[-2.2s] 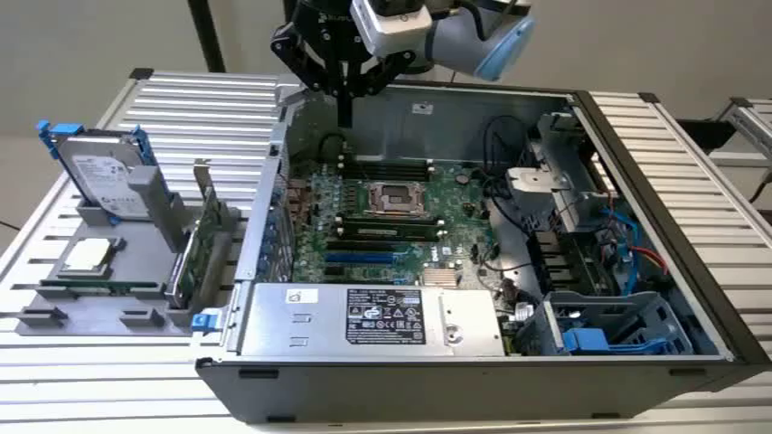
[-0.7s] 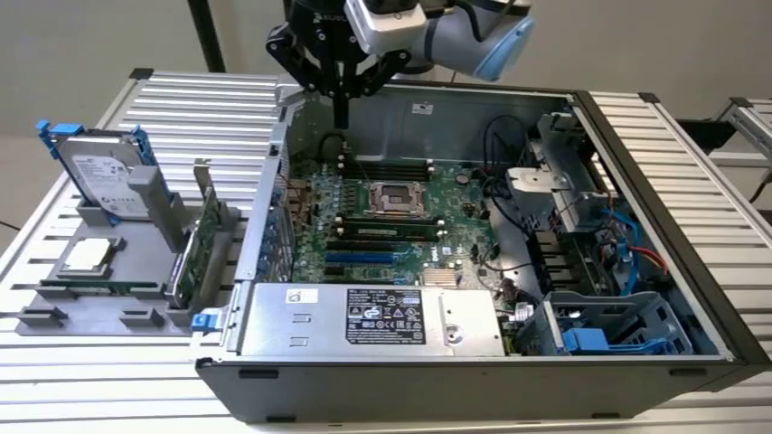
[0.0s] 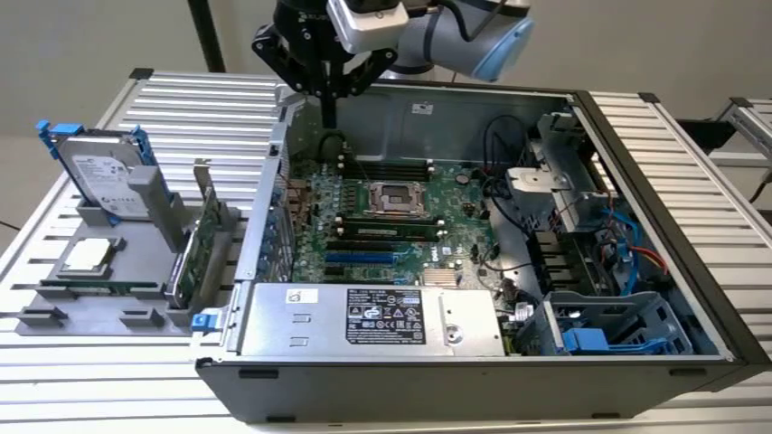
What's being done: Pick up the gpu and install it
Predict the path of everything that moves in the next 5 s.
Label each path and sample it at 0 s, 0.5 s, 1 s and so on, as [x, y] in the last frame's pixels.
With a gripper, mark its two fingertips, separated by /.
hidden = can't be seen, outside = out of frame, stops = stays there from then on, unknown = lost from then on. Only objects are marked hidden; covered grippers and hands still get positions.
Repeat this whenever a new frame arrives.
gripper: [333, 125]/[333, 125] [323, 125]/[323, 125] [313, 124]/[313, 124] [303, 124]/[303, 124] [292, 124]/[292, 124] [280, 124]/[280, 124] [267, 123]/[267, 123] [253, 123]/[253, 123] [239, 122]/[239, 122] [227, 122]/[227, 122] [216, 122]/[216, 122]

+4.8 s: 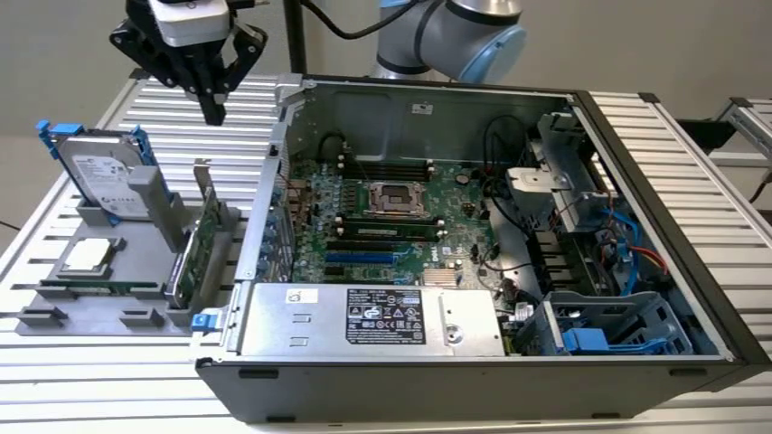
gripper: [220, 122]/[220, 122] [209, 122]/[209, 122] [197, 121]/[197, 121] [184, 121]/[184, 121] [172, 121]/[172, 121] [162, 120]/[162, 120] [160, 120]/[160, 120] [159, 121]/[159, 121] [157, 124]/[157, 124] [156, 127]/[156, 127] [154, 131]/[154, 131]

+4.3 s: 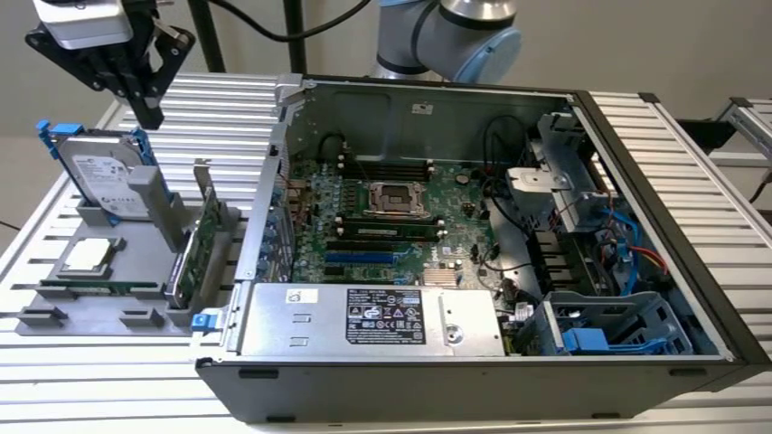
gripper: [156, 126]/[156, 126] [155, 129]/[155, 129] [153, 133]/[153, 133] [151, 136]/[151, 136] [149, 140]/[149, 140] [147, 145]/[147, 145] [144, 151]/[144, 151] [140, 157]/[140, 157] [137, 163]/[137, 163] [133, 169]/[133, 169] [130, 175]/[130, 175]

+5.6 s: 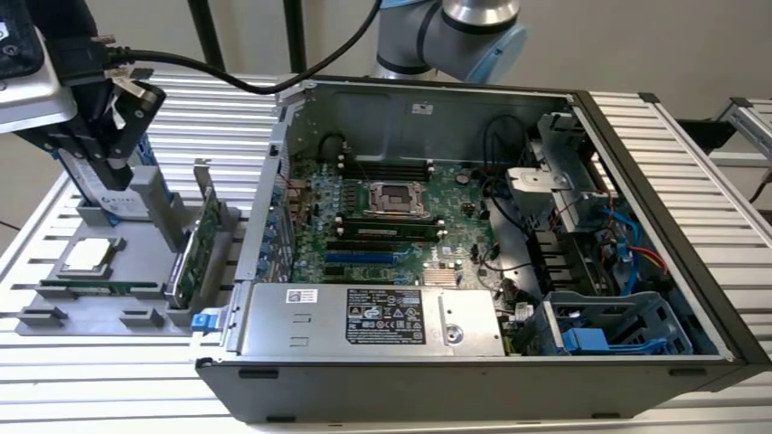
gripper: [125, 184]/[125, 184] [121, 192]/[121, 192] [121, 192]/[121, 192] [122, 192]/[122, 192] [126, 193]/[126, 193] [132, 193]/[132, 193] [134, 193]/[134, 193] [135, 193]/[135, 193] [135, 193]/[135, 193] [181, 185]/[76, 179] [181, 185]/[76, 179]

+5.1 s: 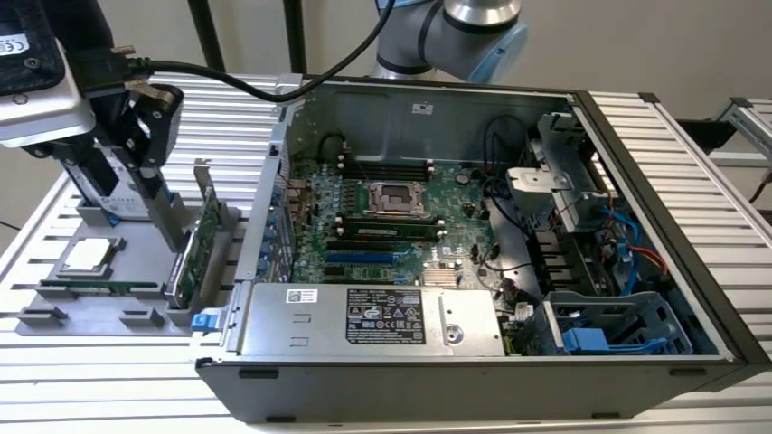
gripper: [181, 185]/[76, 179] [182, 185]/[77, 179] [183, 187]/[78, 181] [184, 189]/[81, 183] [187, 190]/[85, 184] [189, 193]/[88, 187] [189, 194]/[89, 188] [190, 194]/[90, 188] [191, 197]/[92, 192] [193, 202]/[95, 196] [195, 206]/[98, 200]

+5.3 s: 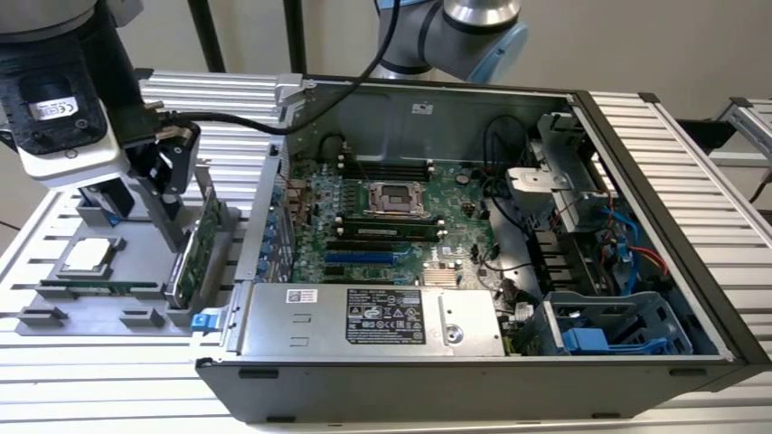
gripper: [196, 208]/[100, 203] [197, 212]/[102, 206] [199, 215]/[105, 210] [200, 218]/[107, 213] [200, 218]/[107, 213] [200, 219]/[107, 214] [201, 221]/[109, 216] [202, 224]/[111, 219] [204, 227]/[113, 222] stops

